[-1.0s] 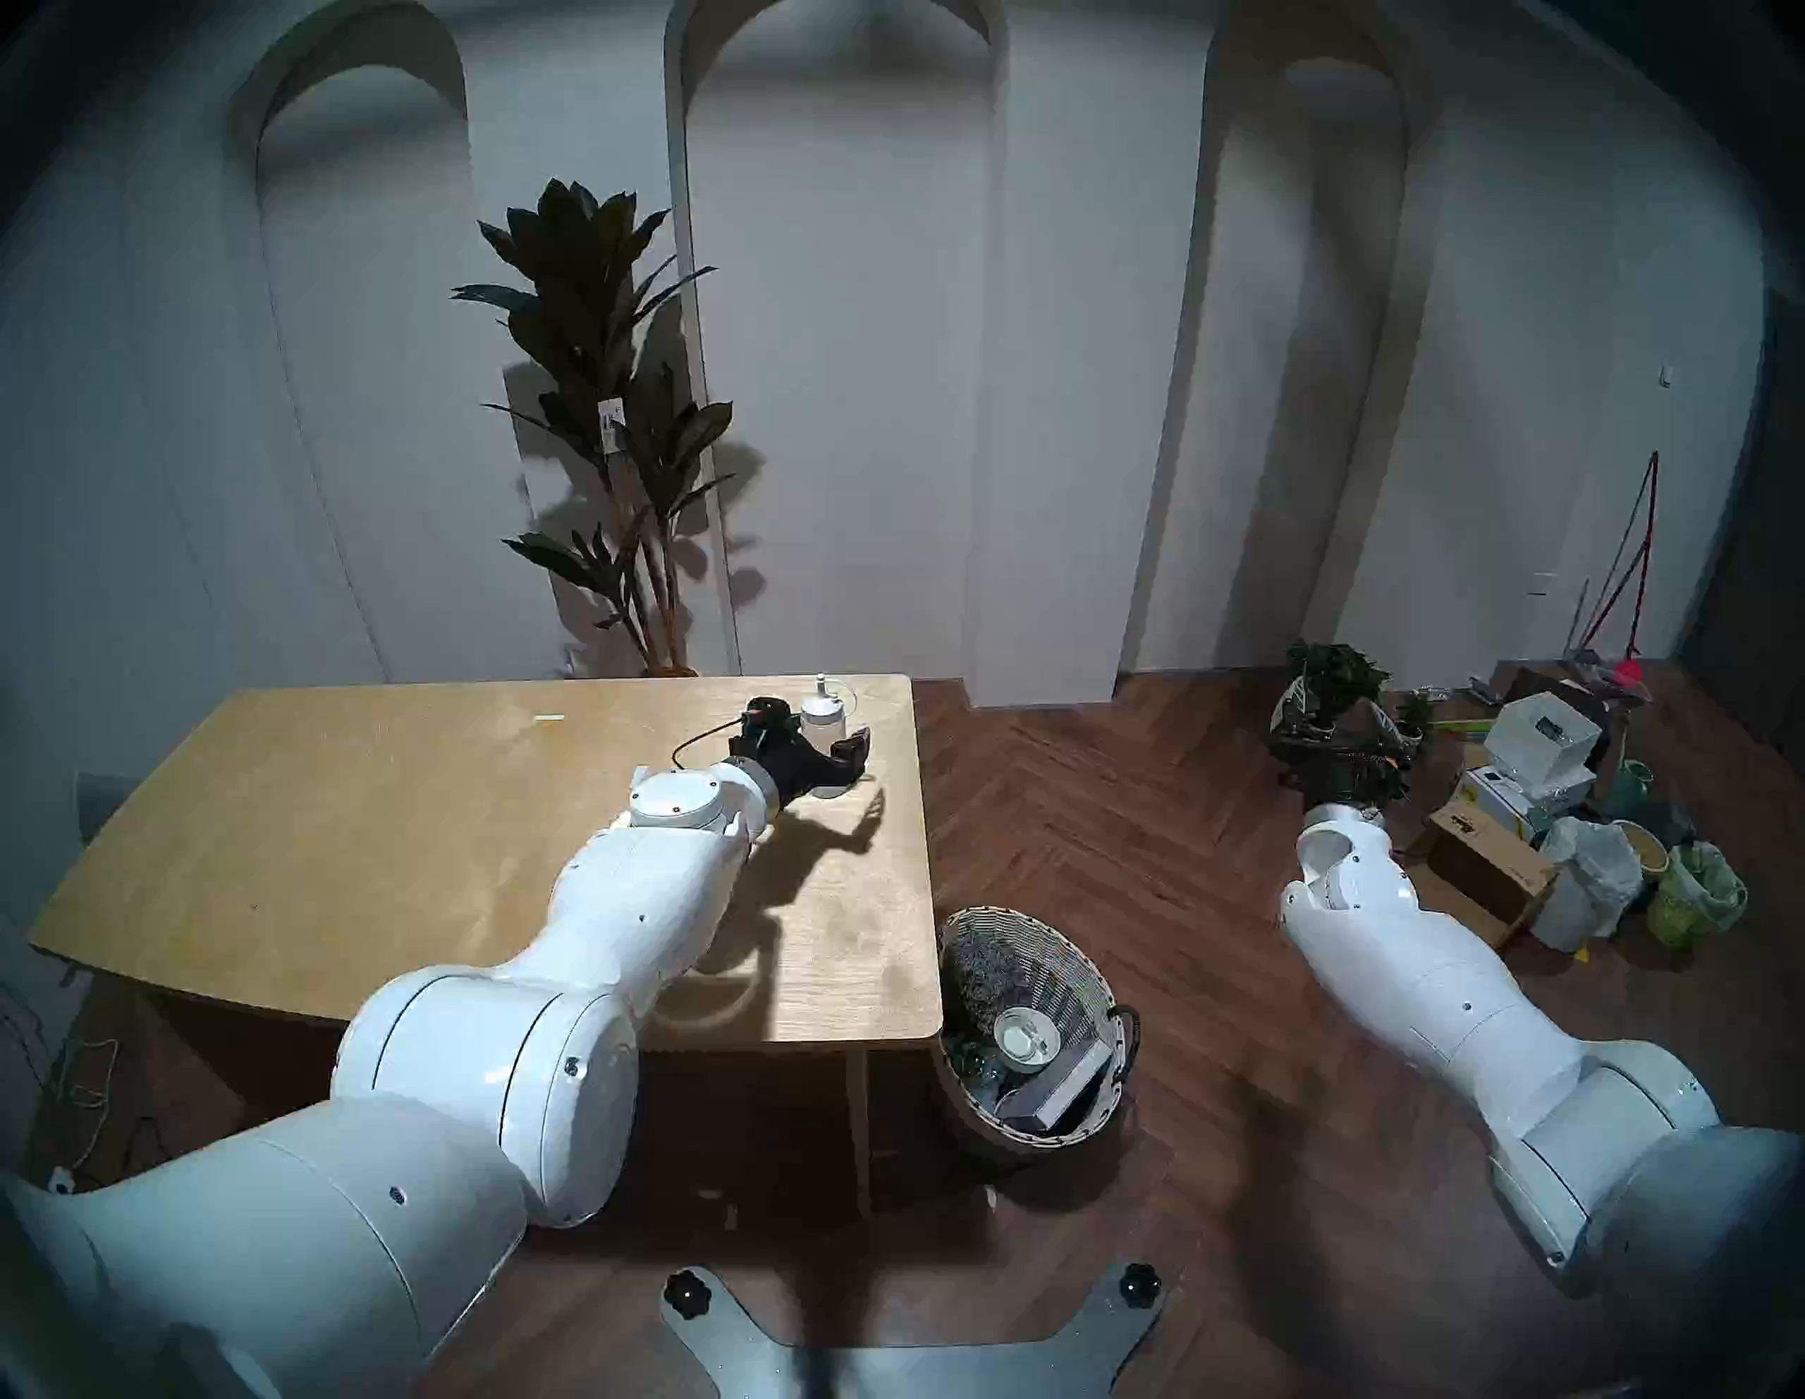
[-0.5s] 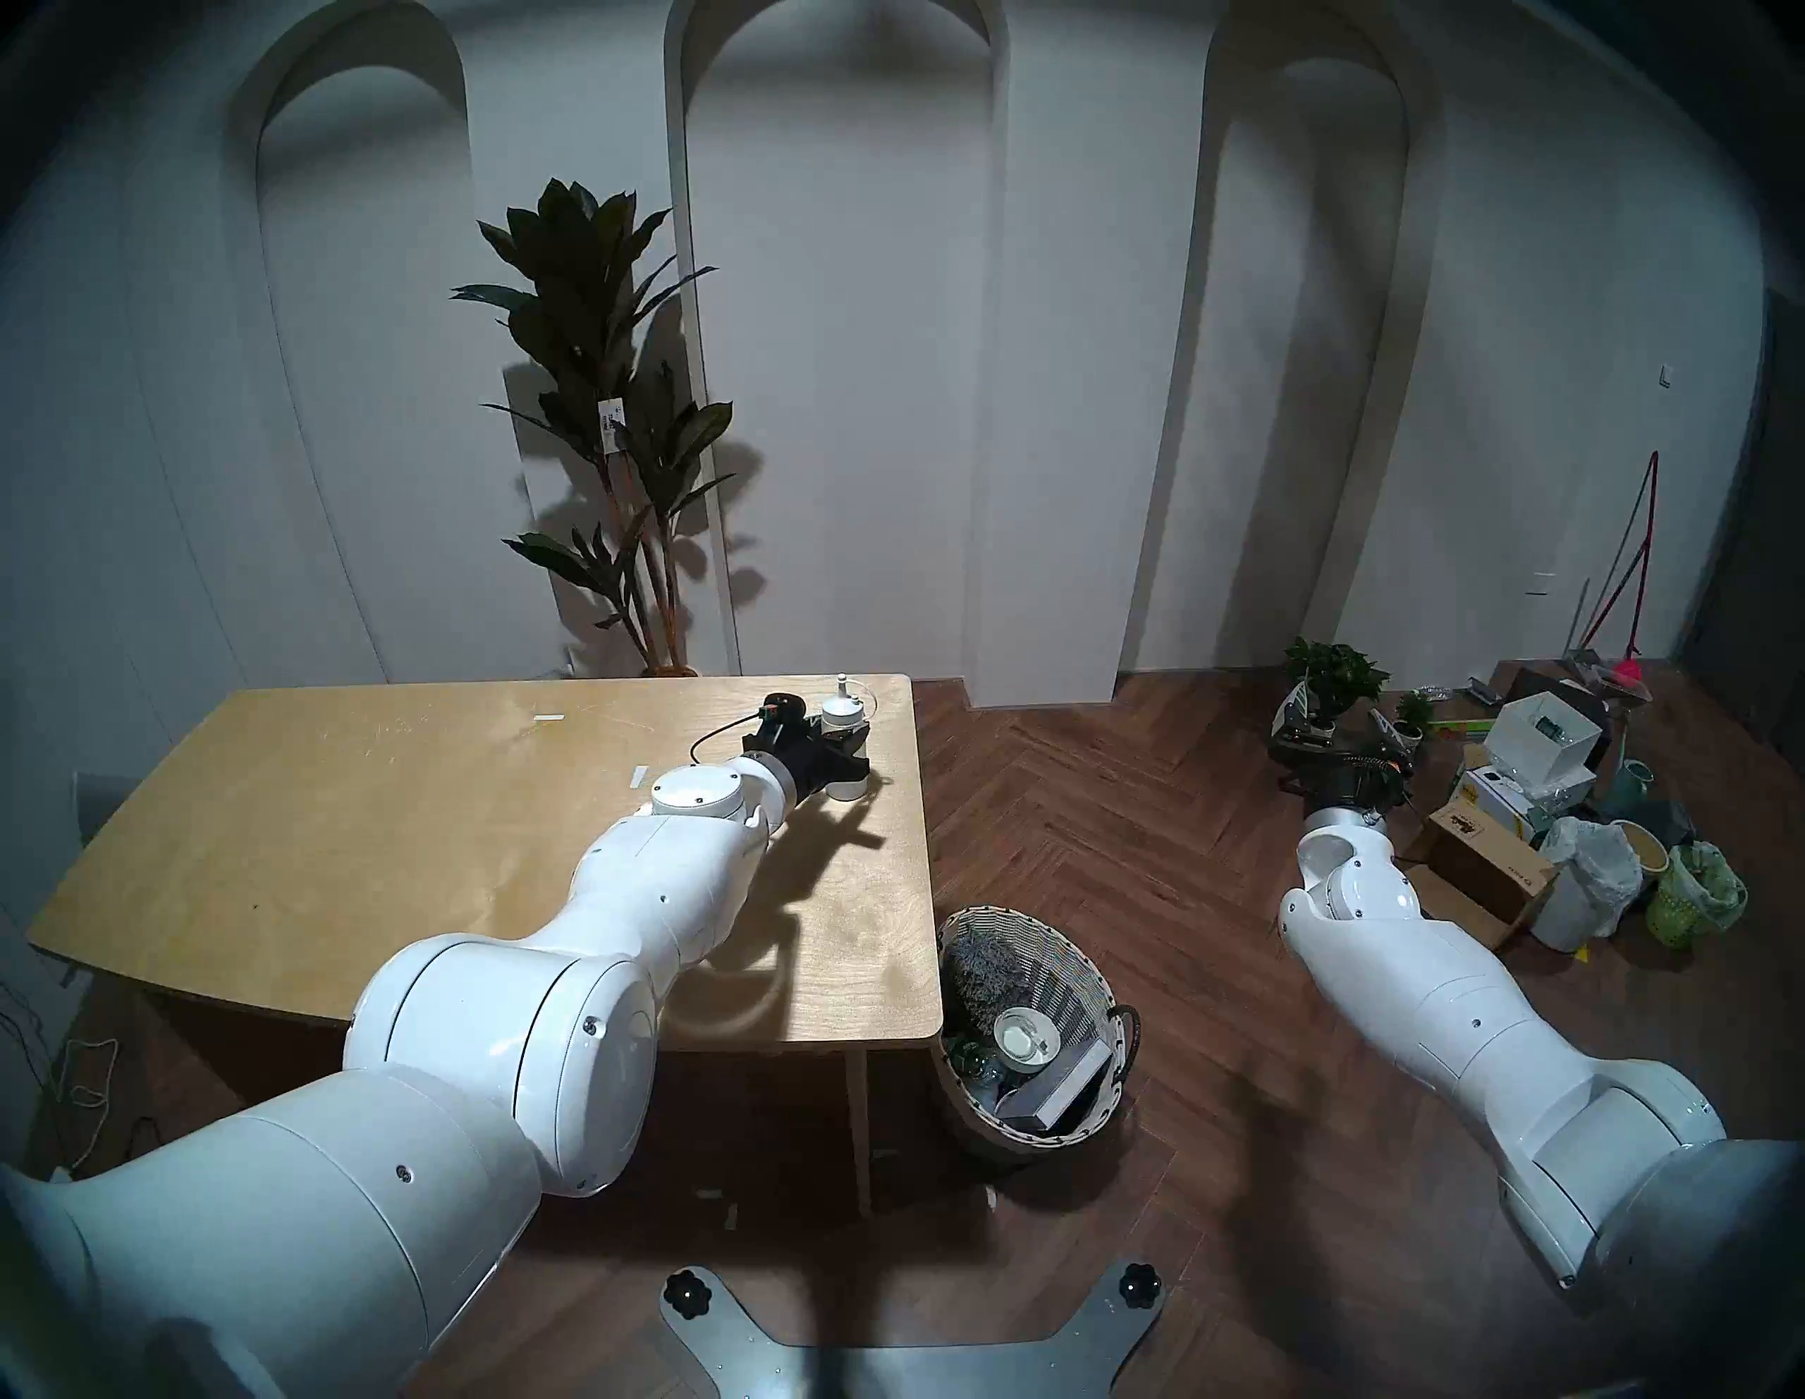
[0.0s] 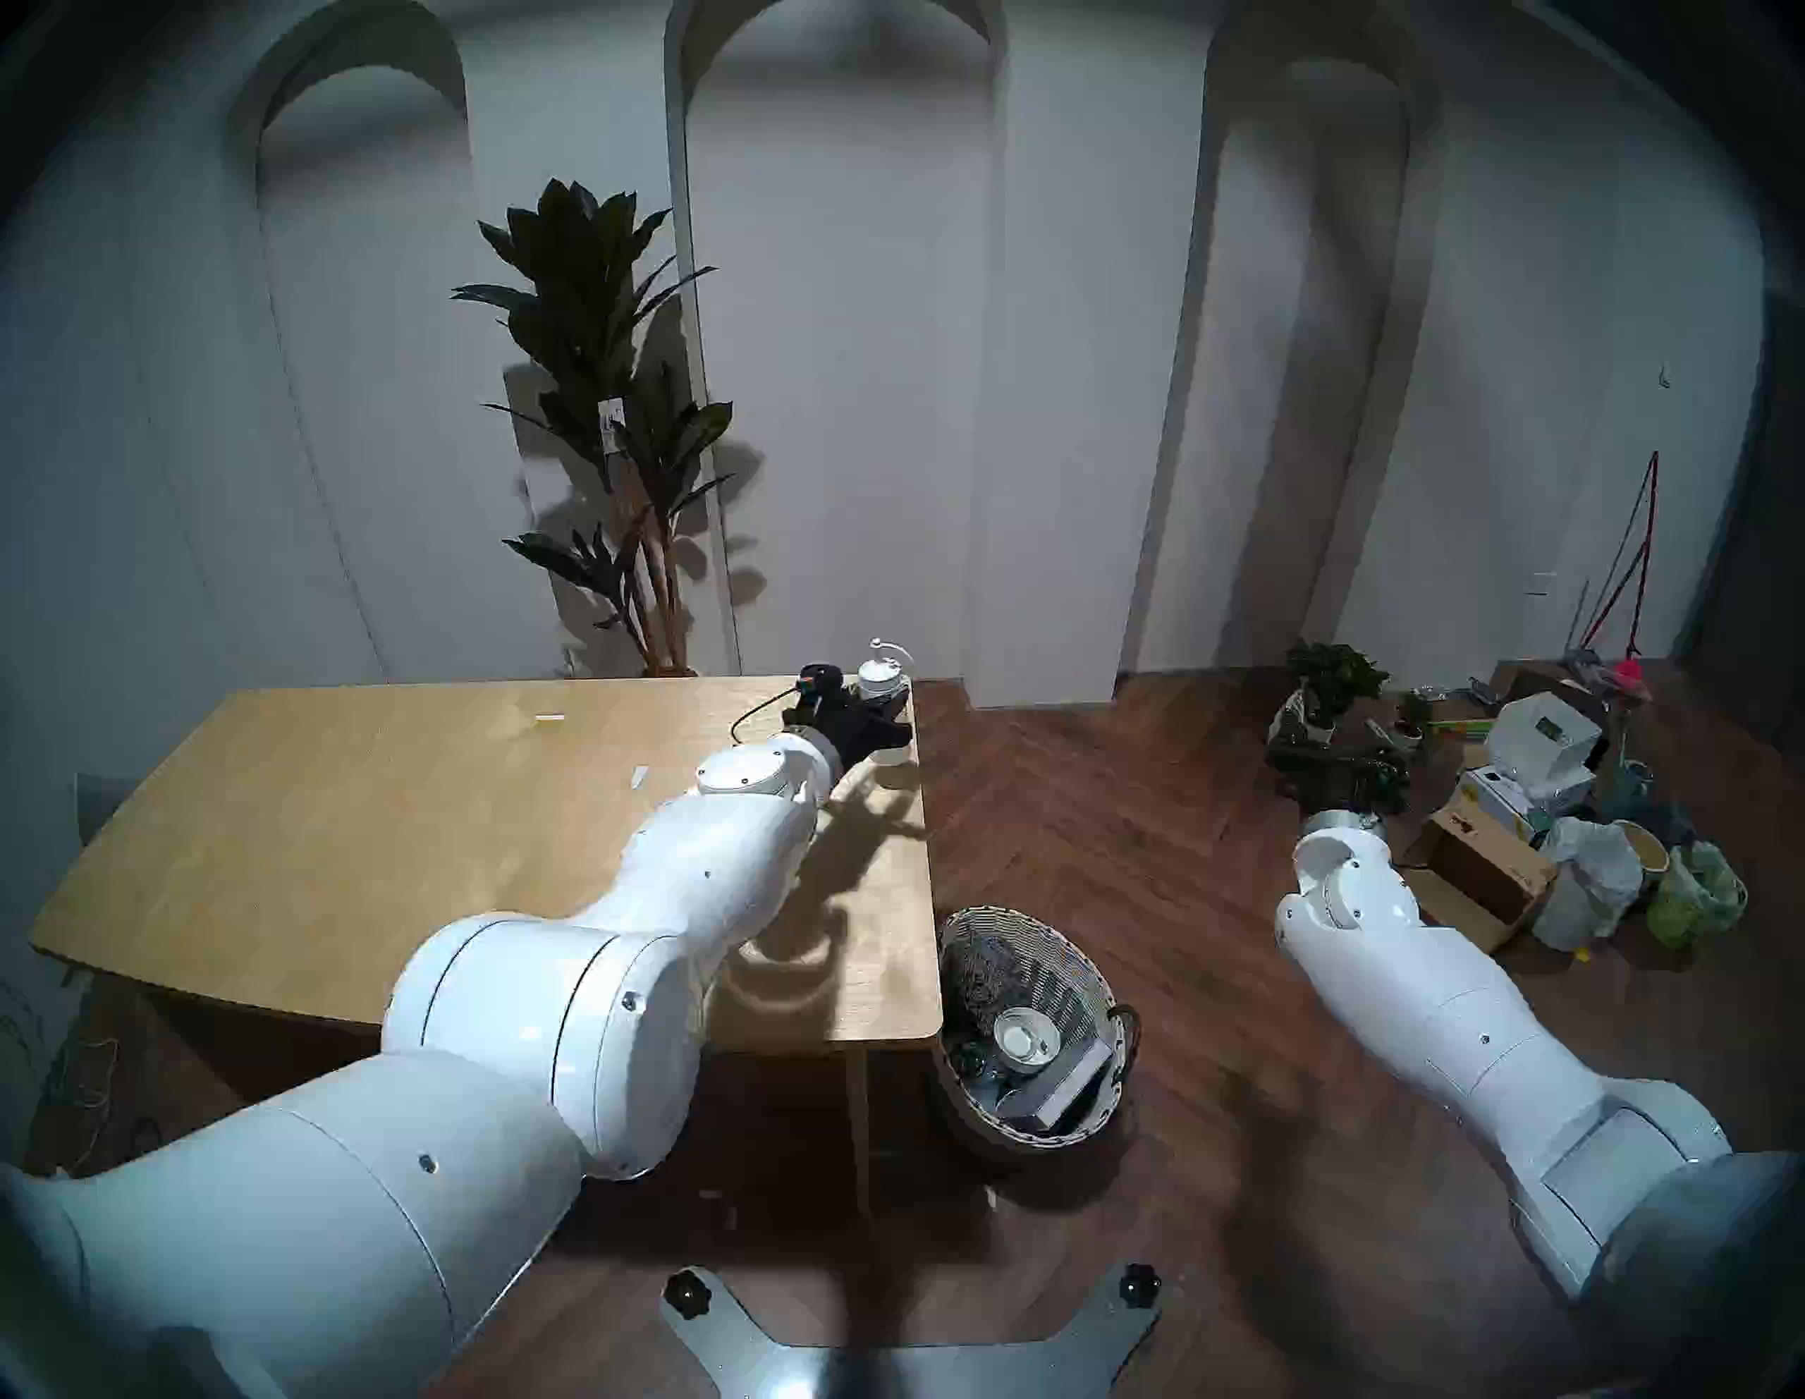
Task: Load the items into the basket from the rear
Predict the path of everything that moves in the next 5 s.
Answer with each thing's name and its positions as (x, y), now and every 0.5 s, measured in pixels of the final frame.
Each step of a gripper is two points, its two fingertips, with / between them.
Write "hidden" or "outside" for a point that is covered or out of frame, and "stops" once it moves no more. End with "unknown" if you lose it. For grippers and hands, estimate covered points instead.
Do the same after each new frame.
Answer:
white bottle with loop handle: (883, 711) (968, 698) (1007, 752) (1007, 942) (1007, 1075) (1035, 1090) stops
robot's left gripper: (866, 685)/(888, 687) (952, 673)/(974, 676) (1000, 692)/(1022, 695) (1025, 705)/(1054, 710) (1028, 702)/(1095, 718) (957, 630)/(1021, 653) (776, 595)/(841, 608) (642, 591)/(710, 601) (609, 596)/(678, 610) stops
robot's right gripper: (1352, 714)/(1285, 688) (1447, 719)/(1380, 687) (1489, 727)/(1423, 692) (1493, 730)/(1427, 694) (1487, 738)/(1421, 702) (1391, 715)/(1325, 684) (1228, 700)/(1163, 676) (1120, 674)/(1052, 654) (1088, 668)/(1020, 650) (1079, 663)/(1010, 646) (1063, 666)/(993, 652)

